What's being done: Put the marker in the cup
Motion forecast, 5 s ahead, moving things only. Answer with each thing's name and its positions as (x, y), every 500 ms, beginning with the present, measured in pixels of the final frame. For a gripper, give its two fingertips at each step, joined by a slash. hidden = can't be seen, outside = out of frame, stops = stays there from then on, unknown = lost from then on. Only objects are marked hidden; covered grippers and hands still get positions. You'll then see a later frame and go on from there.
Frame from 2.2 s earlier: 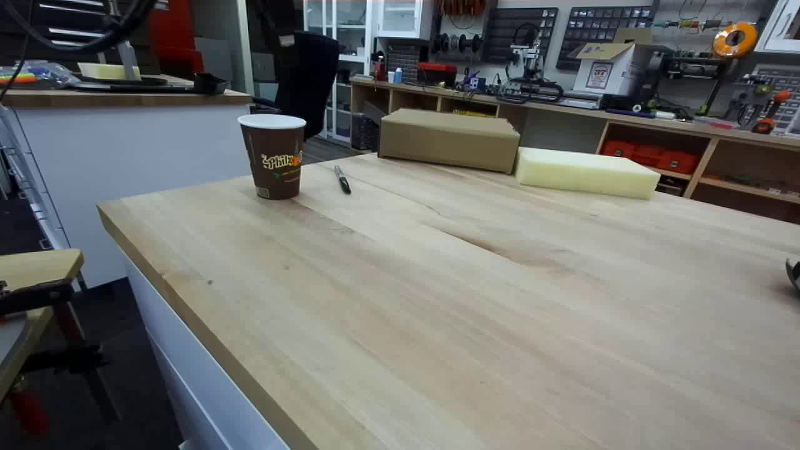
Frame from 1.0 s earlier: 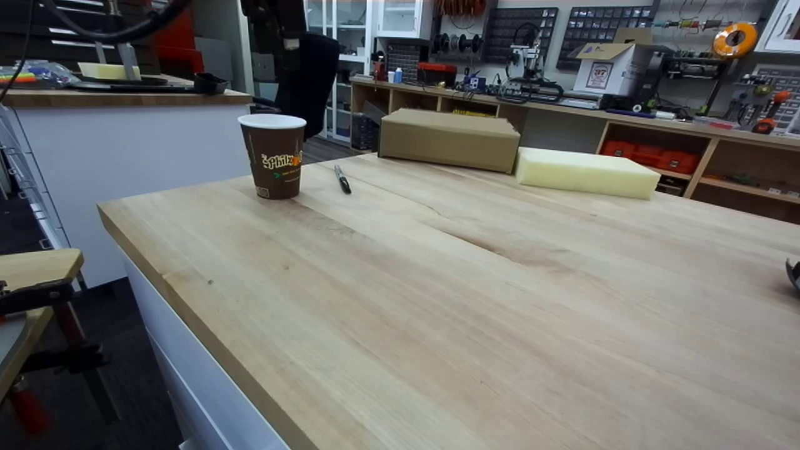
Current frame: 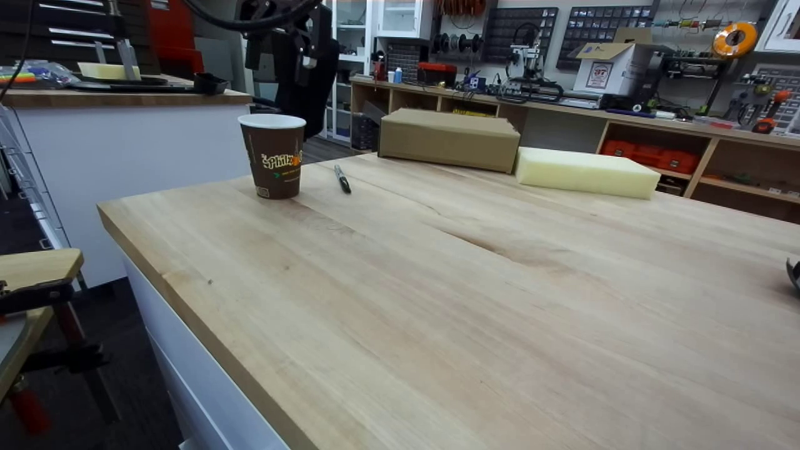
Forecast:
black robot gripper: (251, 67)/(302, 84) (268, 73)/(323, 82) (285, 79)/(343, 80) (298, 87)/(359, 82) (297, 101)/(362, 96) (296, 115)/(363, 111) (297, 131)/(359, 132) (297, 147)/(355, 152) (302, 159)/(356, 167) (312, 169)/(353, 175) (327, 175)/(348, 177)

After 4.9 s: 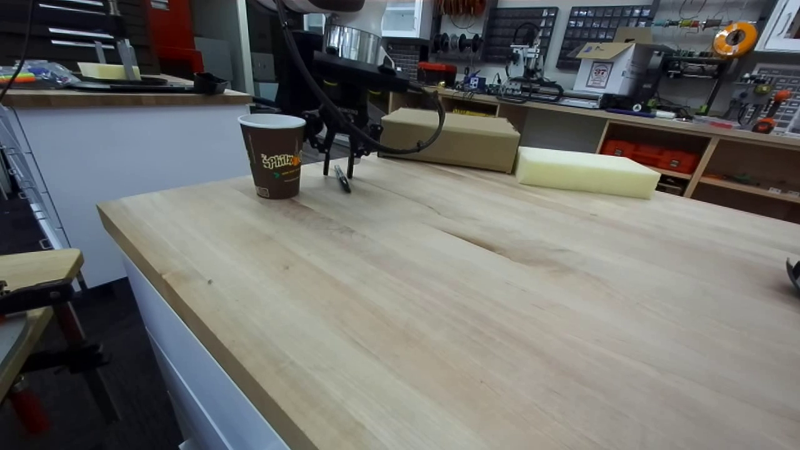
grey marker with black cap: (342, 179) (341, 176) (337, 164) (330, 147) (324, 129) (319, 108) (313, 88) (301, 79) (287, 87) (276, 89) (274, 82)
black robot gripper: (325, 175)/(349, 177) (331, 173)/(345, 175) (330, 162)/(340, 164) (323, 147)/(333, 149) (318, 131)/(328, 132) (313, 111)/(323, 112) (309, 91)/(318, 92) (297, 83)/(307, 81) (282, 90)/(293, 87) (271, 91)/(282, 89) (271, 85)/(282, 82)

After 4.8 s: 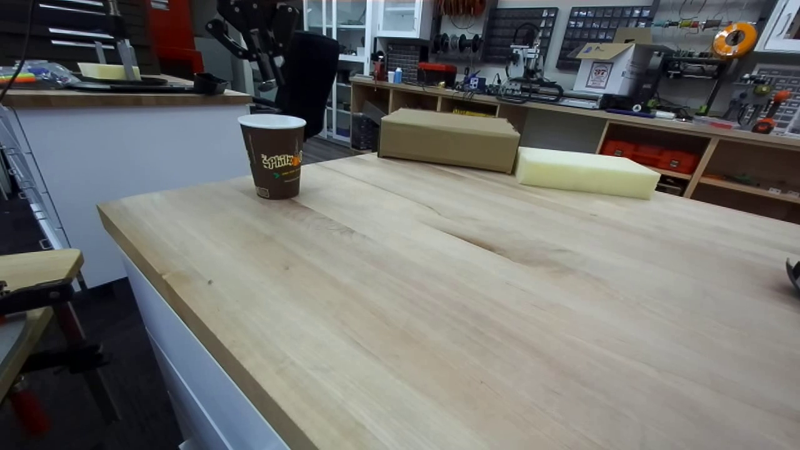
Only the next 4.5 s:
grey marker with black cap: (272, 82) (277, 82) (278, 84) (273, 88) (268, 93) (263, 90) (271, 93) (272, 98) (275, 101) (277, 104)

